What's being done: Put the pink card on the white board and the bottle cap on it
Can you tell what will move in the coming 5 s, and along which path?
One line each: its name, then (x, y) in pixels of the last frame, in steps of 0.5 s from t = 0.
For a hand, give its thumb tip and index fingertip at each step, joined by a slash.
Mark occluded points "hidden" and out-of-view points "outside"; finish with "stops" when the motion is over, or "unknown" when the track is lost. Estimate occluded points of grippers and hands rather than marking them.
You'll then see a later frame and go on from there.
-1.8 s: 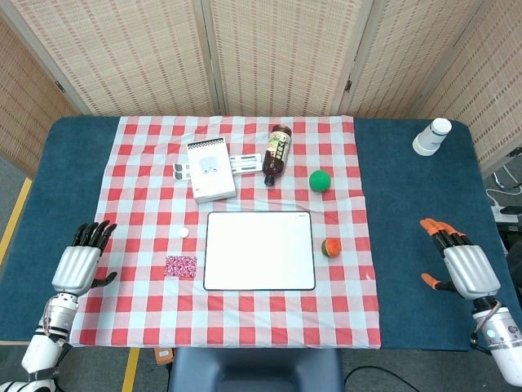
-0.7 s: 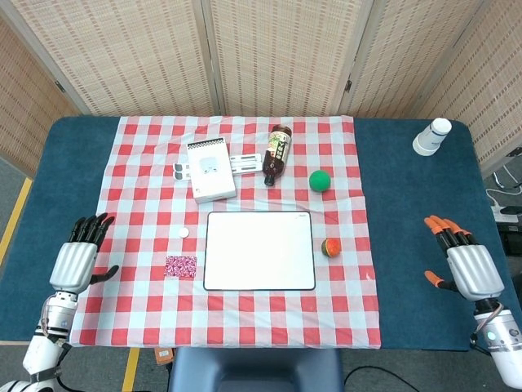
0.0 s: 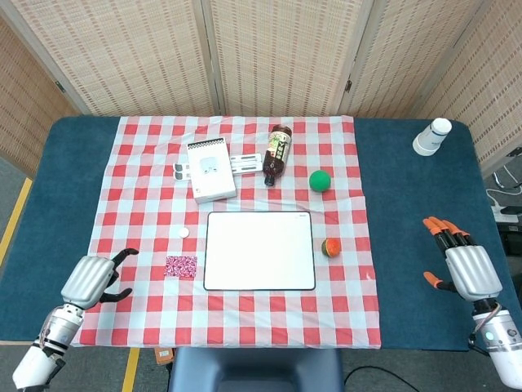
pink patterned card: (180, 266) (180, 266) (180, 266) (180, 266) (180, 266) (180, 266) (180, 266) (180, 266) (186, 262) (204, 253) (231, 251)
left robot hand: (131, 290)/(138, 252) (164, 292)/(170, 257) (169, 284)/(173, 251) (174, 283)/(177, 251) (179, 282)/(181, 252) (180, 281)/(182, 252) (180, 281)/(182, 253) (179, 279)/(180, 254) (184, 274)/(185, 251) (200, 265)/(202, 242) (228, 261)/(230, 240)
right robot hand: (424, 274)/(423, 220) (425, 274)/(424, 220) (427, 272)/(426, 219) (427, 271)/(427, 218) (428, 271)/(429, 218) (428, 270)/(430, 217) (429, 269)/(431, 217) (430, 269)/(431, 216) (431, 269)/(432, 216) (433, 269)/(436, 215) (436, 268)/(441, 214)

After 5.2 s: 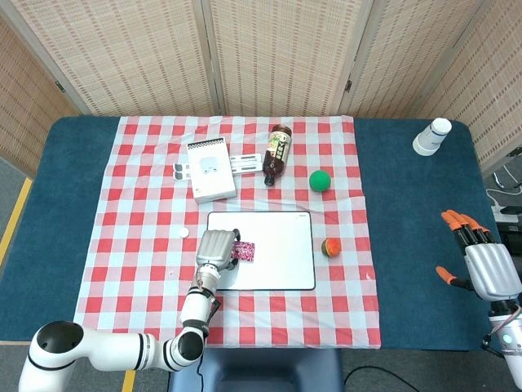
white bottle cap: (184, 233) (184, 233) hidden (184, 233) (184, 233) (184, 233) (190, 232) (218, 240) (245, 252) (251, 250) (252, 250)
left robot hand: (237, 261)/(238, 240) (245, 260)/(246, 239) (212, 245)/(212, 222) (191, 241)/(191, 220) (185, 240)/(185, 223) (185, 239)/(185, 226) (191, 238)/(191, 226) (219, 247)/(220, 233) (247, 258)/(248, 245) (252, 256)/(254, 243) (254, 256)/(256, 232)
right robot hand: (436, 268)/(442, 214) (436, 268)/(440, 214) (434, 269)/(437, 215) stops

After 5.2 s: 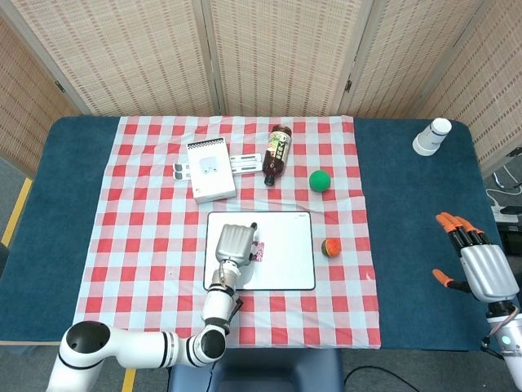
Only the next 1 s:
left robot hand: (254, 256)/(255, 226) (194, 243)/(200, 206) (120, 271)/(119, 223)

